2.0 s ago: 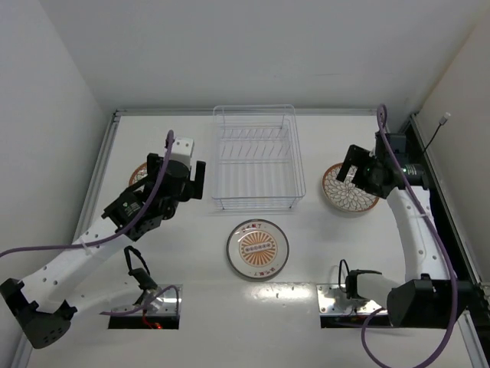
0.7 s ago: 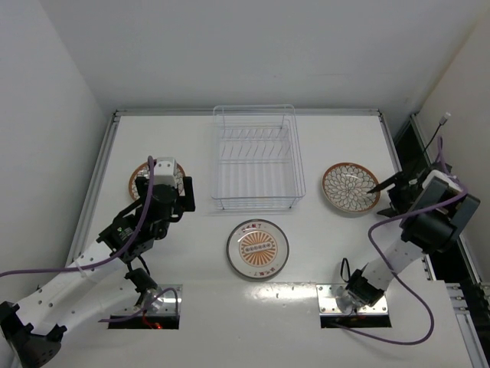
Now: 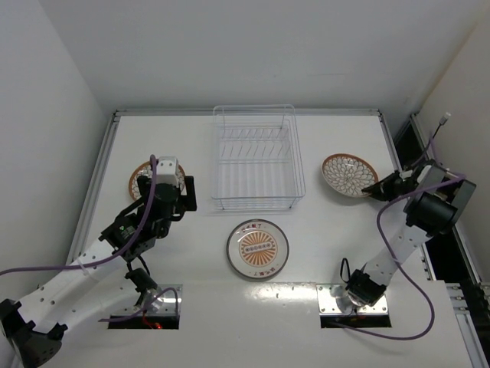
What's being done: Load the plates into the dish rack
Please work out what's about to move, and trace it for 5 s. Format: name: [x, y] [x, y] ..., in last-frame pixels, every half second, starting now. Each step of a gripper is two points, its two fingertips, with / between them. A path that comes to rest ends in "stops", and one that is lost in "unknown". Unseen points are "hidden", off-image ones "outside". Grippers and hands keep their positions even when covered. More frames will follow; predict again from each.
brown-rimmed floral plate: [350, 176] [348, 110] [298, 113] [299, 119] [291, 120] [286, 124] [284, 127] hidden [280, 133] stops
robot's right gripper: [364, 191]/[364, 191] [366, 126]/[366, 126] [317, 117]/[317, 117] [314, 117]/[314, 117] [302, 118]/[302, 118] [291, 124]/[291, 124] [284, 133]/[285, 133] [274, 147]/[282, 146] [274, 129]/[293, 130] [285, 131]/[303, 131] [293, 139]/[314, 140]

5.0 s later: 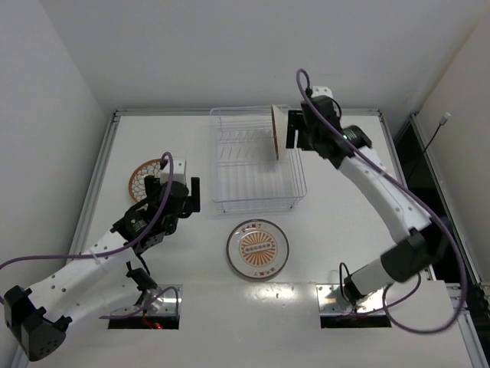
orange sunburst plate: [258, 249] [258, 249] [258, 249] [258, 249] [258, 249] [255, 243] [262, 241] [280, 187] [282, 149] [267, 128] [267, 120]
robot's right gripper: [293, 139]/[314, 140] [291, 227]/[308, 233] [286, 248]/[299, 259] [282, 250]/[295, 262] [281, 250]/[288, 256] [282, 250]/[282, 250] [288, 244]/[288, 244] [310, 200]/[310, 200] [304, 149]/[304, 149] [273, 115]/[273, 115] [273, 112]/[273, 112]

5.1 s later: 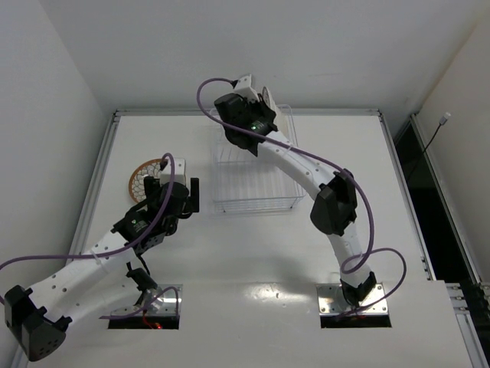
orange sunburst plate: [267, 117] hidden hidden hidden hidden [267, 133] stops
brown-rimmed floral plate: [157, 183] [157, 183] [157, 183] [157, 183] [157, 183] [157, 183] [157, 183] [157, 183] [154, 184] [147, 185] [200, 149]
robot's left gripper: [165, 192]/[192, 193] [165, 192]/[192, 193] [165, 191]/[192, 193] [165, 191]/[192, 193] [163, 191]/[190, 193] [157, 196]/[184, 196] [158, 192]/[181, 194] [164, 194]/[186, 196] [175, 193]/[177, 194] [170, 184]/[170, 184] [206, 94]/[206, 94]
robot's right gripper: [274, 112]/[274, 112] [270, 119]/[270, 119] [262, 129]/[263, 129] [250, 136]/[275, 129] [265, 173]/[294, 165] [261, 188]/[285, 180] [266, 197]/[288, 185] [267, 200]/[289, 187] [264, 201]/[286, 188] [272, 202]/[295, 189] [293, 205]/[319, 192]

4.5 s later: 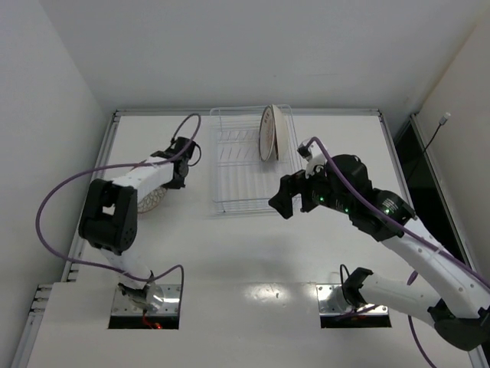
brown-rimmed floral plate: [142, 188] [196, 152] [244, 120] [244, 127] [239, 132] [242, 133] stops
robot's left gripper: [169, 187]/[170, 187] [203, 96]/[203, 96] [246, 115]/[246, 115] [244, 118]/[244, 118] [239, 122]/[240, 122] [243, 123]/[243, 123] [248, 120]/[249, 120] [246, 123]/[246, 123] [245, 126]/[245, 126] [241, 129]/[260, 124] [230, 123]/[252, 125]
robot's right gripper: [271, 202]/[293, 189] [292, 204]/[317, 192] [302, 213]/[328, 201] [304, 216]/[329, 204] [304, 217]/[329, 205] [305, 222]/[330, 210] [305, 224]/[330, 212] [305, 225]/[330, 213] [305, 225]/[330, 213] [305, 225]/[330, 214] [312, 215]/[339, 207]

